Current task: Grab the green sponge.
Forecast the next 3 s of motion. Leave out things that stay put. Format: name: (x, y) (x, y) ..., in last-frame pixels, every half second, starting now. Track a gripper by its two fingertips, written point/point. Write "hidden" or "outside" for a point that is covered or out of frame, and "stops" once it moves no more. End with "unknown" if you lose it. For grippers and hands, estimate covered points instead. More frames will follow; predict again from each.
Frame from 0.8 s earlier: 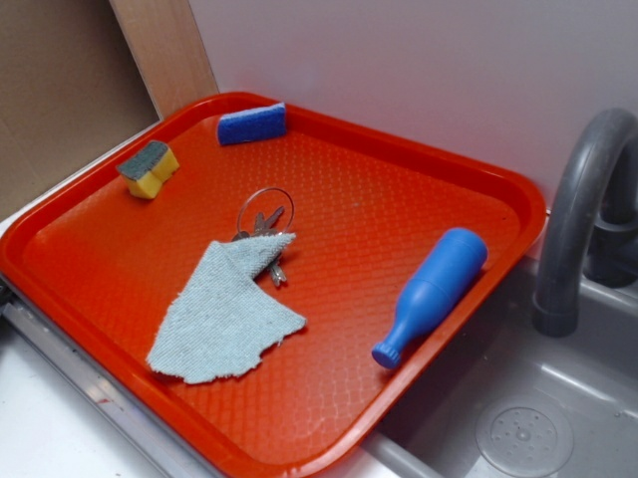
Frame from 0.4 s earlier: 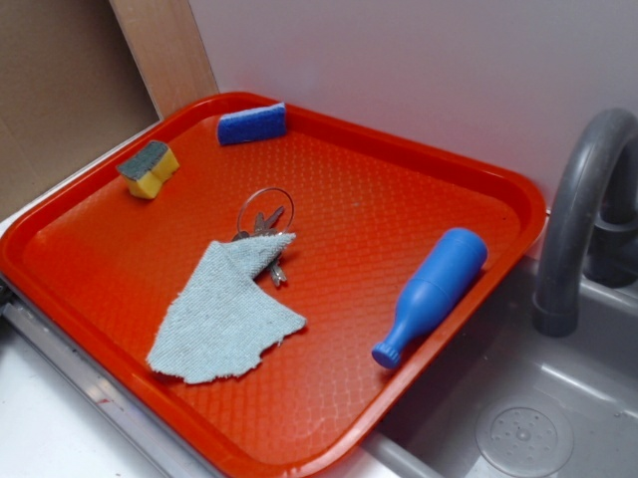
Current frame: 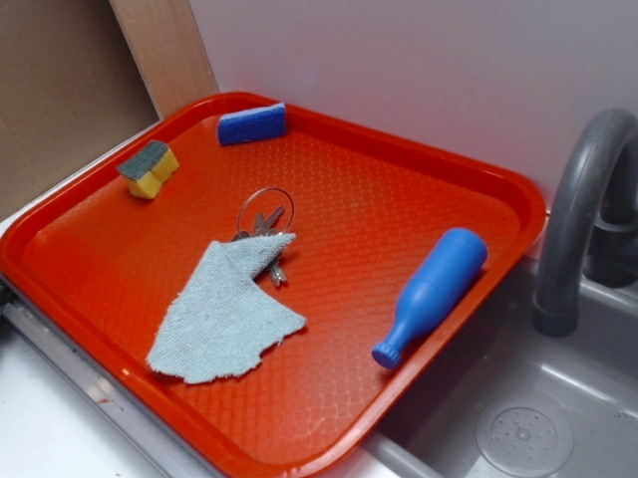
yellow and green sponge: (149, 169) (149, 169) (147, 168) (142, 163) (137, 159) (151, 128) (159, 110)
robot's right gripper: outside outside (22, 81)/(74, 85) (90, 136)/(139, 144) (79, 151)/(127, 158) (89, 153)/(119, 160) (122, 49)/(141, 59)

